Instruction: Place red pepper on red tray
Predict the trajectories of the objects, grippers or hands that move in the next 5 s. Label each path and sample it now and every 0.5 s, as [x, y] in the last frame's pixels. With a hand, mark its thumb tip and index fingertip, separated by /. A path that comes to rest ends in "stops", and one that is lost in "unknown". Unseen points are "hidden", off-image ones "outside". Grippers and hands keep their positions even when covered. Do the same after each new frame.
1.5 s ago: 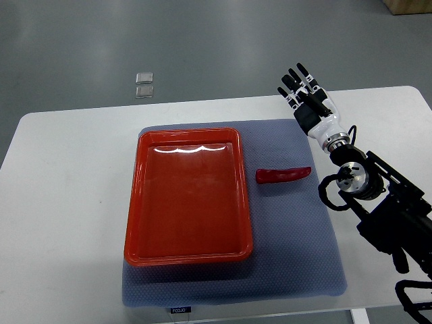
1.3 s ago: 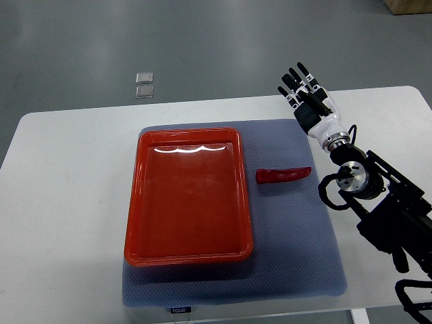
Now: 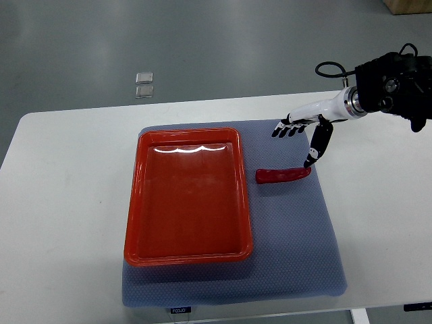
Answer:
red pepper: [283, 176] [283, 176] [283, 175] [287, 174] [263, 162] [220, 153] [195, 169] [201, 174] [206, 182] stops
black and white robot hand: [306, 165]/[273, 136] [289, 183]/[263, 149] [286, 193]/[263, 160] [288, 185]/[272, 164] [264, 171]/[251, 154] [222, 162]/[209, 144] [197, 178]/[184, 161] [202, 182]/[188, 166] [204, 190]/[186, 169] [232, 162]/[218, 132] [281, 109]/[280, 80]

